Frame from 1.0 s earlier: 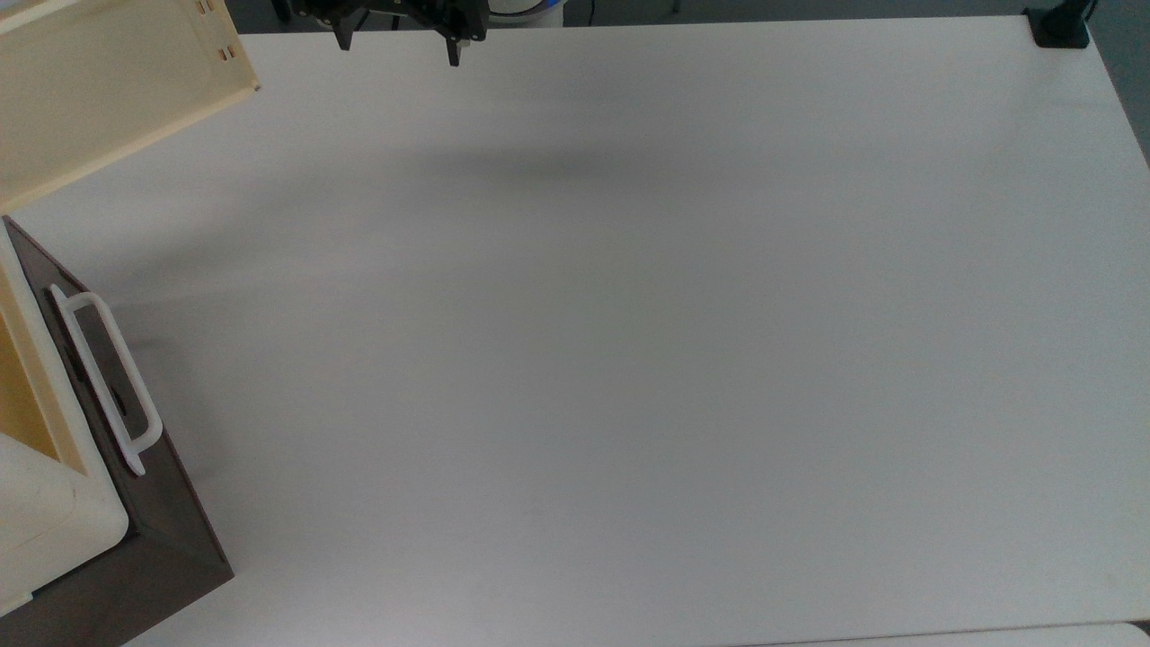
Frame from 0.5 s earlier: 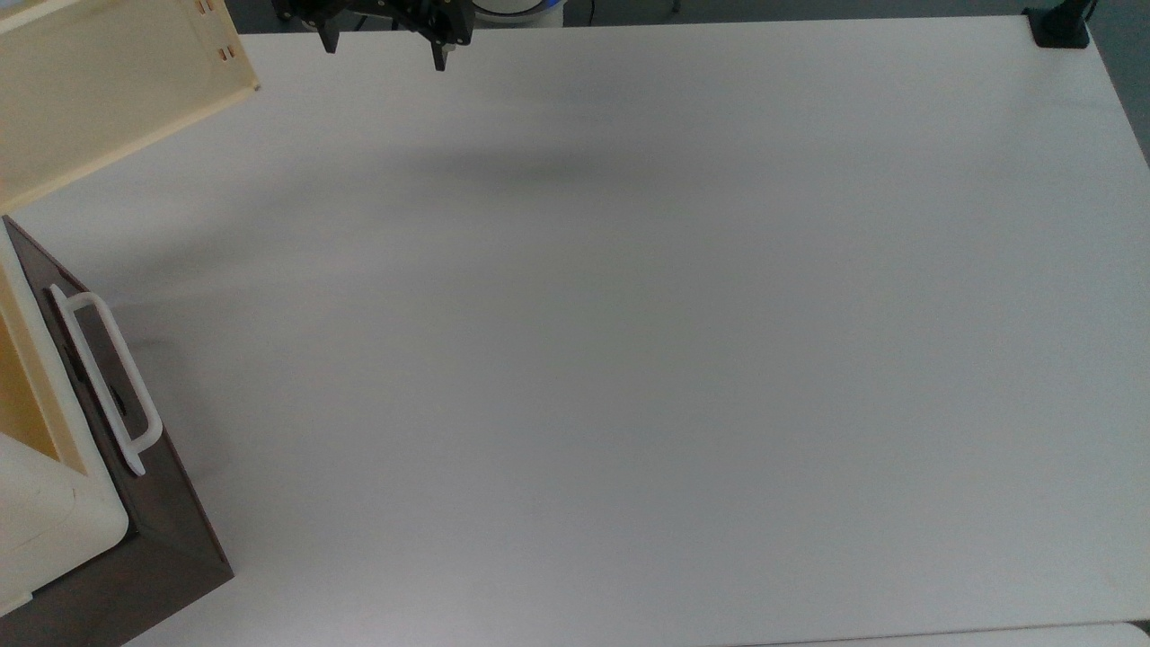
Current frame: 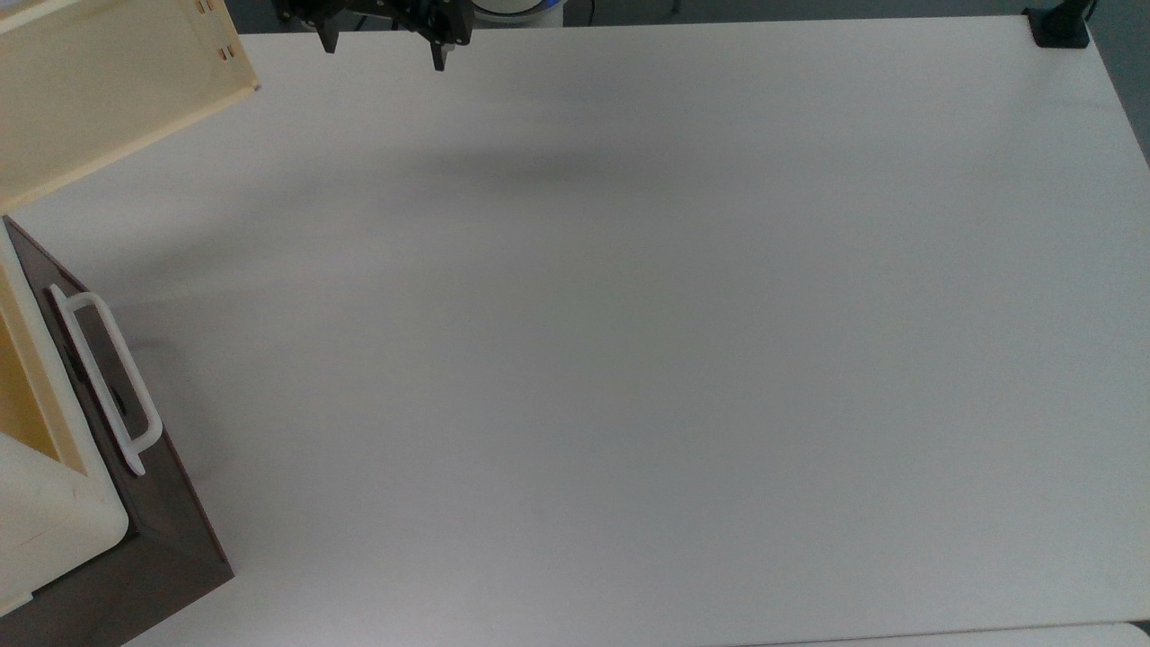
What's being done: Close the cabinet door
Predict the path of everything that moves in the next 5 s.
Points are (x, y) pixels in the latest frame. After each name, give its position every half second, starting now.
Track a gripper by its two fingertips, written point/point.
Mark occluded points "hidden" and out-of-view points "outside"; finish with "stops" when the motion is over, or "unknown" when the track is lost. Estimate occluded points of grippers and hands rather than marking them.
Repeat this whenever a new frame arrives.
cream cabinet door with wooden handle: (97, 84) (97, 84) (97, 84) (77, 68) (92, 80) (99, 89) (113, 118) (105, 204) (78, 287) (32, 354) (21, 369)
gripper: (340, 47)/(439, 65) (356, 56)/(432, 67) (335, 37)/(357, 37) outside outside outside (149, 88)/(160, 87) (101, 166)/(112, 168) (103, 260)/(114, 263) (99, 343)/(109, 347) (49, 350)/(59, 355)

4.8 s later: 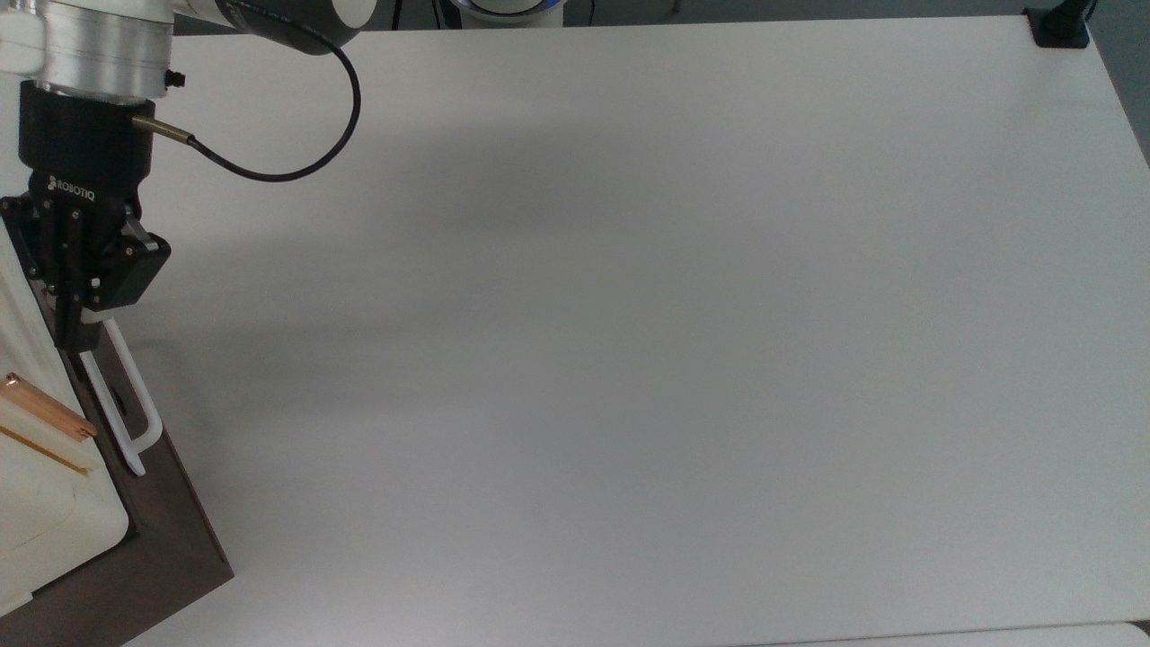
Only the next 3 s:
gripper: (69, 349)/(79, 353) outside/(6, 350) outside/(2, 354) (59, 364)/(68, 370) (288, 293)/(301, 298) (359, 130)/(408, 143) (358, 75)/(456, 88)

